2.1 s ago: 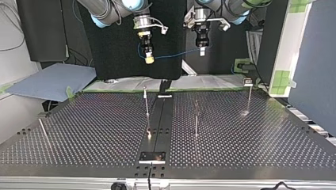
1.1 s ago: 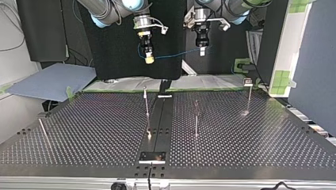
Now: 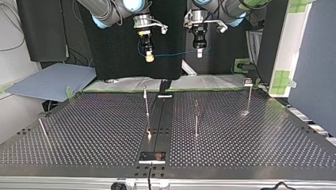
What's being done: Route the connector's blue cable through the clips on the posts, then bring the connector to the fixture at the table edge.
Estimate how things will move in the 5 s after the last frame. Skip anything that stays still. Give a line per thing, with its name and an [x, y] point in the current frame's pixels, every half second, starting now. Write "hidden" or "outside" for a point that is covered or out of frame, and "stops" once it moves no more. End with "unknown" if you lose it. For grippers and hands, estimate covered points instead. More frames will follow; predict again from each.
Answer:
blue cable with connector: [175, 55] [175, 55] [175, 54] [175, 57] [174, 69] [173, 80] [175, 89] [177, 96] [177, 99] stops
robot's left gripper: [200, 57] [200, 57] [194, 54] [198, 60] [204, 72] [204, 85] [212, 94] [217, 103] [217, 107] [217, 108] [217, 113]
robot's right gripper: [150, 58] [150, 58] [153, 57] [152, 59] [144, 72] [140, 82] [138, 93] [138, 100] [137, 100] [136, 101] [133, 102]

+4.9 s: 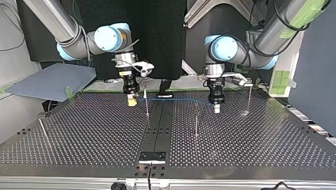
blue cable with connector: [177, 99] [176, 100] [175, 105] [174, 107] stops
robot's left gripper: [217, 112] [218, 116] [218, 120] [220, 119] [219, 119] [218, 118] [217, 116] [214, 112] [213, 104] [206, 94] [205, 94]
robot's right gripper: [134, 101] [130, 103] [127, 106] stops

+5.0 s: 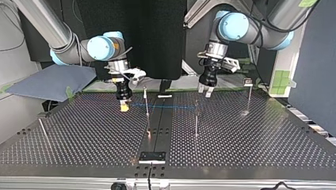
robot's left gripper: [205, 94] [198, 90] [197, 90] [203, 92] [208, 95] [206, 96] [203, 95] [204, 95] [204, 93] [192, 95] [182, 94]

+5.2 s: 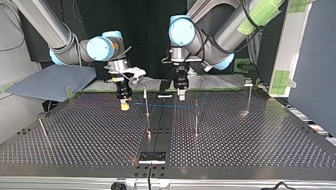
blue cable with connector: [172, 107] [172, 107] [172, 107] [172, 106] [172, 106] [172, 106] [172, 105] [172, 102] [170, 94] [169, 87] [167, 82]
robot's left gripper: [181, 97] [178, 105] [178, 108] [181, 109] [181, 110] [182, 110] [180, 110] [182, 108] [177, 100] [173, 93] [171, 87]
robot's right gripper: [127, 105] [127, 105] [127, 105] [127, 105] [128, 105] [128, 105] [128, 105] [127, 104] [127, 95] [125, 87] [122, 83]

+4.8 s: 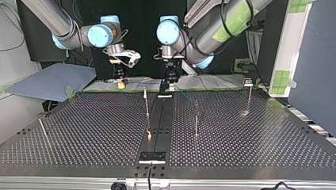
blue cable with connector: [168, 83] [167, 80] [166, 77] [165, 77] [164, 77] [162, 79] [160, 83] [160, 87] [160, 91] [159, 94] [158, 95]
robot's left gripper: [172, 90] [169, 83] [166, 82] [164, 80] [161, 80] [157, 84] [158, 85] [158, 88] [161, 92] [161, 99] [163, 102]
robot's right gripper: [123, 84] [120, 81] [119, 81] [119, 82] [116, 84] [114, 84] [111, 87] [108, 88] [108, 90] [107, 92] [104, 94]

